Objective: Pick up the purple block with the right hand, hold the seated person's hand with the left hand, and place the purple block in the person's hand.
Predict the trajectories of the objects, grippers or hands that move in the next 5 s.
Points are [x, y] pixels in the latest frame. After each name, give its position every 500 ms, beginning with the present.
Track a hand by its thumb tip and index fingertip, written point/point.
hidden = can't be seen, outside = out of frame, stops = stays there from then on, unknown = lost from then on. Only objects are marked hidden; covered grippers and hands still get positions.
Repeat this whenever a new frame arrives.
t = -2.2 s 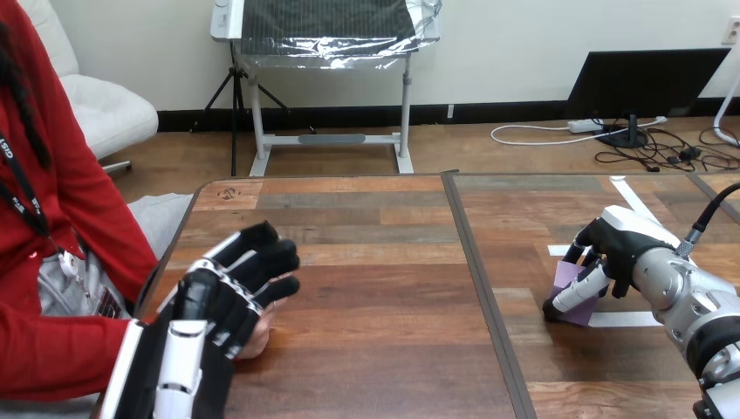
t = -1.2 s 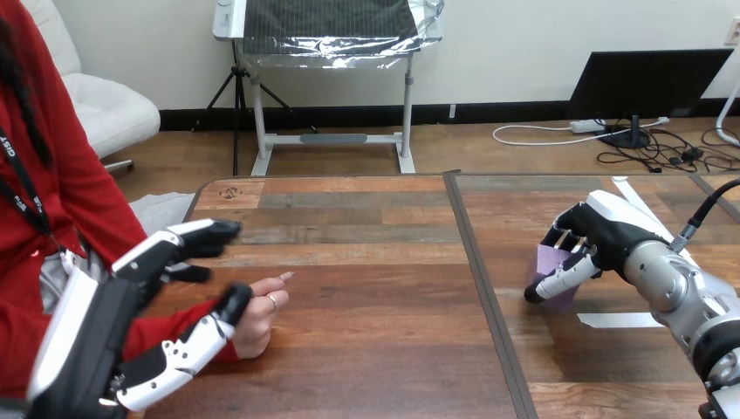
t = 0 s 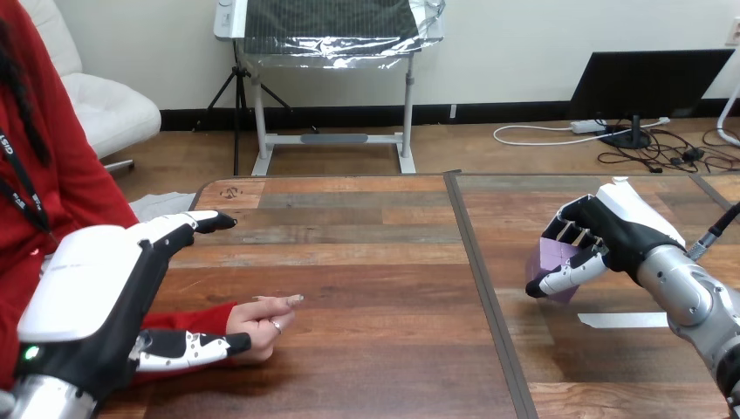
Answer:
purple block: [556, 271] [553, 266] [549, 262] [545, 257] stops
left robot hand: [250, 341]/[236, 221] [242, 360]/[242, 250] [224, 380]/[237, 272] [216, 386]/[230, 285] [216, 383]/[228, 289] [216, 379]/[228, 291] [217, 375]/[227, 292] [223, 372]/[227, 294] [229, 369]/[228, 297] [236, 366]/[229, 299] [242, 363]/[232, 300]
right robot hand: [528, 289]/[542, 241] [526, 285]/[540, 236] [522, 281]/[538, 232] [519, 276]/[535, 227] [518, 275]/[534, 225] stops
person's hand: [302, 297]/[291, 313] [309, 301]/[296, 314] [321, 310]/[305, 321] [329, 318]/[312, 328] [334, 320]/[316, 329] [338, 321]/[319, 330] [341, 322]/[322, 331] [343, 319]/[323, 328] [344, 315]/[324, 325] stops

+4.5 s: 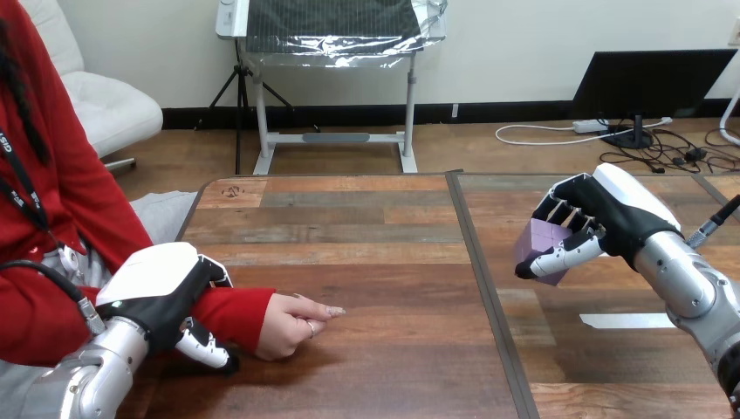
purple block: [542, 252] [542, 252] [542, 252] [542, 252] [542, 253] [537, 254] [526, 249] [504, 236] [482, 224] [459, 214] [432, 213]
left robot hand: [236, 366]/[229, 299] [242, 363]/[232, 300] [249, 360]/[235, 301] [249, 360]/[235, 302] [249, 359]/[235, 301] [252, 354]/[236, 296] [258, 344]/[243, 282] [266, 325]/[248, 264] [274, 307]/[254, 245] [283, 290]/[260, 228] [296, 278]/[273, 214]
right robot hand: [517, 271]/[533, 221] [517, 271]/[533, 221] [517, 271]/[533, 221] [517, 271]/[533, 222] [516, 271]/[532, 222] [512, 271]/[528, 222] [500, 266]/[516, 216] [480, 256]/[493, 205] [459, 246]/[471, 193] [438, 238]/[448, 184] [412, 240]/[419, 183]
person's hand: [345, 311]/[325, 322] [346, 310]/[327, 321] [347, 308]/[328, 321] [346, 303]/[332, 320] [344, 297]/[339, 319] [344, 283]/[364, 321] [348, 267]/[385, 325] [352, 253]/[395, 300] [356, 239]/[406, 276] [363, 226]/[417, 251] [380, 218]/[433, 227]

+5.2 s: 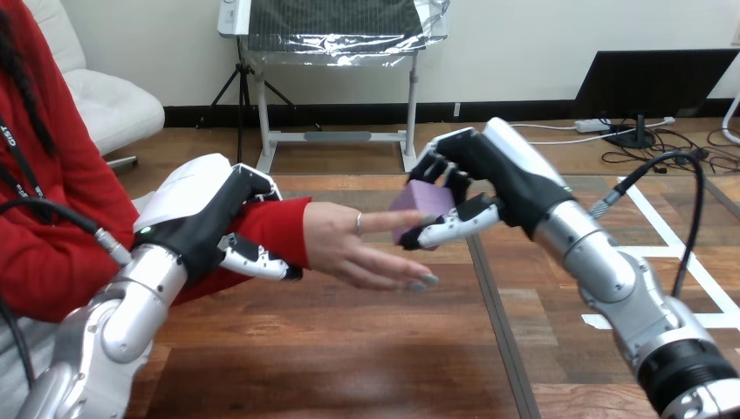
purple block: [421, 213] [414, 216] [406, 218] [405, 221] [405, 225] [406, 219] [408, 213] [406, 209] [402, 206] [399, 203] [353, 239]
left robot hand: [302, 273]/[279, 208] [308, 271]/[283, 207] [313, 268]/[288, 205] [316, 268]/[291, 205] [318, 269]/[293, 206] [322, 263]/[299, 200] [325, 257]/[306, 193] [341, 241]/[322, 183] [359, 222]/[341, 171] [378, 203]/[360, 160] [368, 226]/[354, 185]
right robot hand: [402, 241]/[408, 183] [400, 244]/[397, 188] [397, 248]/[386, 193] [398, 250]/[383, 198] [399, 252]/[383, 201] [402, 247]/[385, 196] [404, 242]/[388, 190] [400, 231]/[386, 183] [394, 218]/[383, 177] [387, 205]/[380, 170] [399, 196]/[385, 174]
person's hand: [387, 214]/[439, 218] [390, 208]/[433, 209] [393, 203]/[426, 201] [393, 202]/[421, 202] [393, 203]/[416, 205] [393, 196]/[419, 199] [393, 190]/[421, 192] [388, 185]/[418, 188] [382, 181]/[413, 184] [376, 177]/[408, 181] [338, 216]/[368, 224]

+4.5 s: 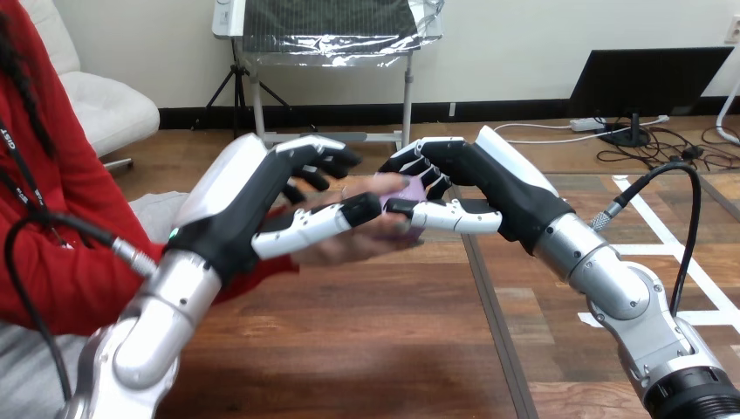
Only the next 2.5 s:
purple block: [399, 203] [353, 239] [306, 276] [277, 299] [274, 300] [271, 302]
left robot hand: [378, 203]/[360, 160] [368, 226]/[354, 185] [358, 249]/[348, 210] [339, 272]/[336, 231] [306, 295]/[315, 249] [274, 317]/[294, 266]
right robot hand: [387, 205]/[380, 170] [399, 196]/[385, 174] [411, 188]/[390, 177] [432, 195]/[400, 188] [467, 225]/[417, 209] [502, 254]/[435, 231]
person's hand: [376, 177]/[408, 181] [338, 216]/[368, 224] [300, 255]/[328, 267] [275, 278]/[301, 293] [270, 278]/[294, 294] [265, 279]/[287, 295]

